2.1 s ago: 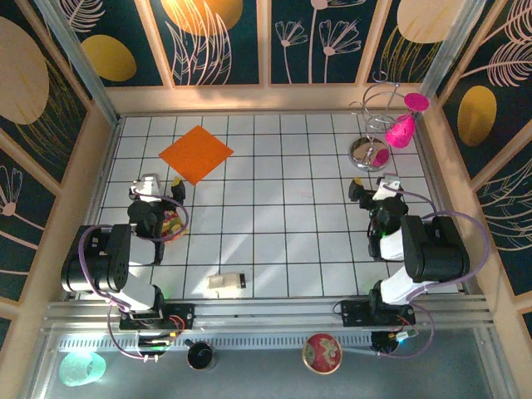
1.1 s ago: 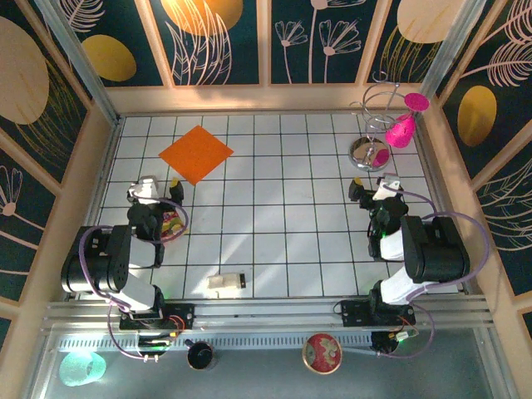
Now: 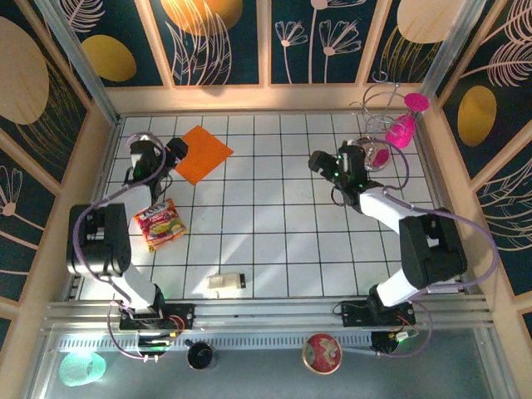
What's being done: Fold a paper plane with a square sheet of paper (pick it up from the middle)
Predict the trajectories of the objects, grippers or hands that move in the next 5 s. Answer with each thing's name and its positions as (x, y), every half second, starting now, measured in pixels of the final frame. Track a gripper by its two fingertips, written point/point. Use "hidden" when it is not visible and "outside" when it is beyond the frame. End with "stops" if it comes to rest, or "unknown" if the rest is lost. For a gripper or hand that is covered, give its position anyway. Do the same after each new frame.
orange square paper: (196, 155) (199, 157) (202, 159) (212, 167) (252, 199) (255, 203) (258, 206) (262, 207) stops
robot's left gripper: (170, 156)/(181, 144) (189, 147)/(197, 139) (194, 159)/(199, 155) (209, 170)/(213, 168) (247, 203)/(251, 202) (244, 191)/(253, 188) (225, 203)/(239, 194) (224, 202)/(246, 190) (239, 199)/(253, 189) (242, 209)/(252, 201) (241, 210)/(252, 201)
robot's right gripper: (315, 157)/(335, 168) (306, 161)/(324, 172) (306, 162)/(323, 172) (307, 162)/(324, 173) (316, 156)/(330, 168) (294, 157)/(311, 165) (259, 180)/(273, 186) (268, 186)/(283, 193) (281, 185)/(293, 192) (279, 198)/(286, 202) (278, 199)/(285, 203)

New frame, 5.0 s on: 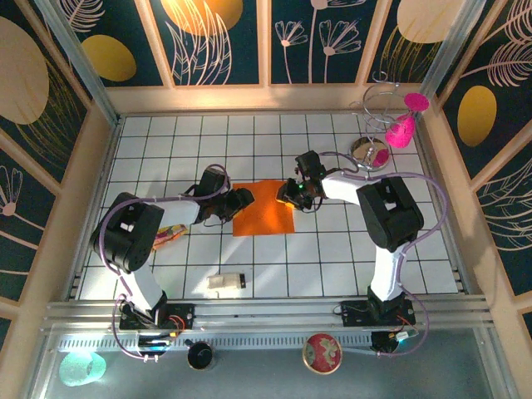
orange square paper: (263, 207) (258, 204) (250, 204) (249, 204) (264, 181) (273, 176) (273, 180) (273, 182) (277, 179) (283, 175) (278, 190)
robot's left gripper: (241, 210)/(252, 201) (241, 209)/(255, 196) (240, 210)/(253, 199) (242, 206)/(248, 202) (261, 177)/(264, 174) (267, 179)/(270, 176) (265, 181)/(269, 178) (267, 181)/(270, 178) (266, 181)/(270, 177) (239, 178)/(254, 166) (235, 181)/(250, 171)
robot's right gripper: (278, 199)/(285, 203) (271, 198)/(276, 201) (256, 202)/(260, 204) (267, 192)/(272, 196) (288, 165)/(297, 172) (282, 174)/(287, 179) (284, 178)/(287, 179) (281, 184)/(283, 185) (284, 184)/(284, 184) (295, 171)/(295, 171) (280, 169)/(280, 169)

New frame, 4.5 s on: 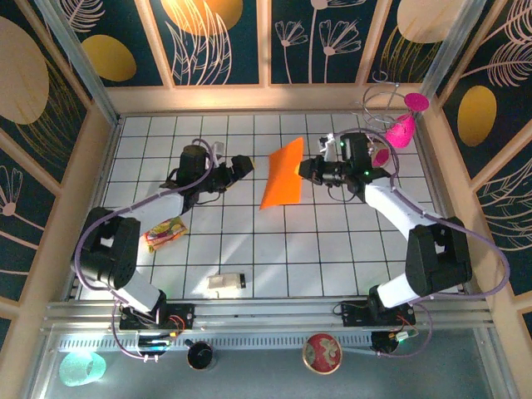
orange square paper: (283, 175) (278, 190) (274, 202) (274, 204) stops
robot's left gripper: (239, 177)/(254, 166) (235, 182)/(250, 171) (240, 197)/(253, 187) (252, 209)/(266, 203) (257, 213)/(268, 208) (256, 214)/(264, 210) stops
robot's right gripper: (295, 171)/(295, 171) (279, 170)/(279, 170) (278, 198)/(278, 199) (279, 204)/(279, 204) (280, 205)/(280, 205) (291, 190)/(294, 193) (294, 189)/(298, 190) (295, 192)/(298, 194) (292, 194)/(295, 196) (287, 198)/(289, 199) (279, 203)/(281, 204)

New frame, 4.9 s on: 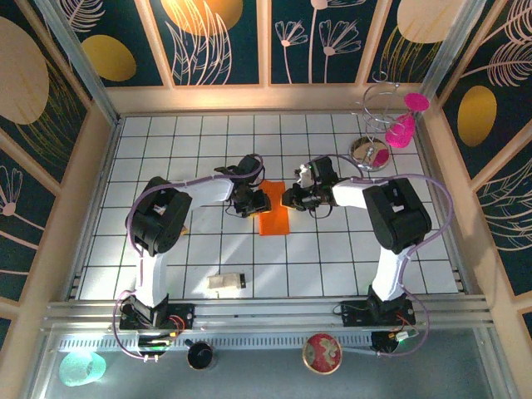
robot's left gripper: (256, 216)/(266, 214) (256, 217)/(266, 214) (256, 217)/(266, 213) (256, 216)/(266, 213) (253, 198)/(267, 195) (272, 197)/(272, 197) (274, 209)/(274, 209) (272, 210)/(272, 210) (252, 208)/(252, 208) (263, 203)/(263, 203) (266, 199)/(266, 199)

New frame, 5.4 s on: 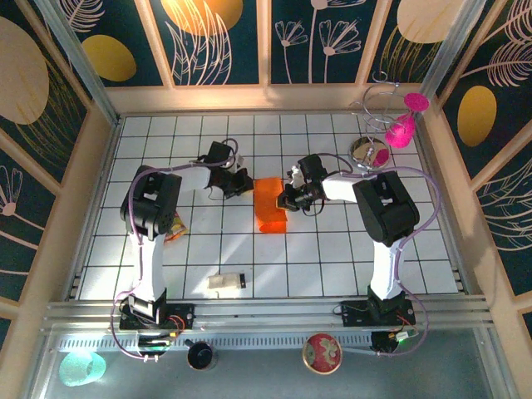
robot's left gripper: (252, 189)/(252, 189) (265, 184)/(265, 184) (258, 179)/(258, 179) (251, 175)/(251, 175) (263, 205)/(263, 205) (262, 206)/(262, 206) (262, 206)/(262, 206) (262, 206)/(262, 206) (263, 214)/(264, 214) (260, 221)/(261, 221) (260, 218)/(261, 218)
robot's right gripper: (279, 210)/(279, 210) (279, 210)/(279, 210) (279, 210)/(279, 210) (279, 210)/(279, 210) (278, 208)/(278, 208) (277, 196)/(278, 196) (275, 193)/(276, 193) (278, 203)/(278, 203) stops

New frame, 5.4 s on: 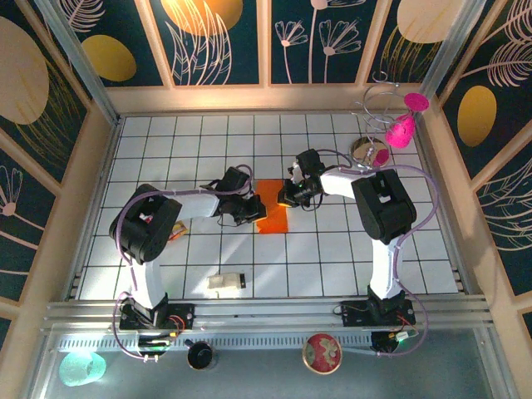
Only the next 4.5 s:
robot's left gripper: (265, 216)/(265, 216) (261, 227)/(262, 227) (255, 236)/(256, 236) (261, 212)/(264, 211) (261, 196)/(266, 194) stops
robot's right gripper: (279, 203)/(279, 203) (279, 203)/(279, 203) (279, 204)/(279, 204) (278, 202)/(278, 202) (277, 181)/(280, 183) (288, 200)/(295, 205) (280, 216)/(287, 220) (282, 217)/(289, 222) (280, 218)/(284, 221) (280, 217)/(283, 219)

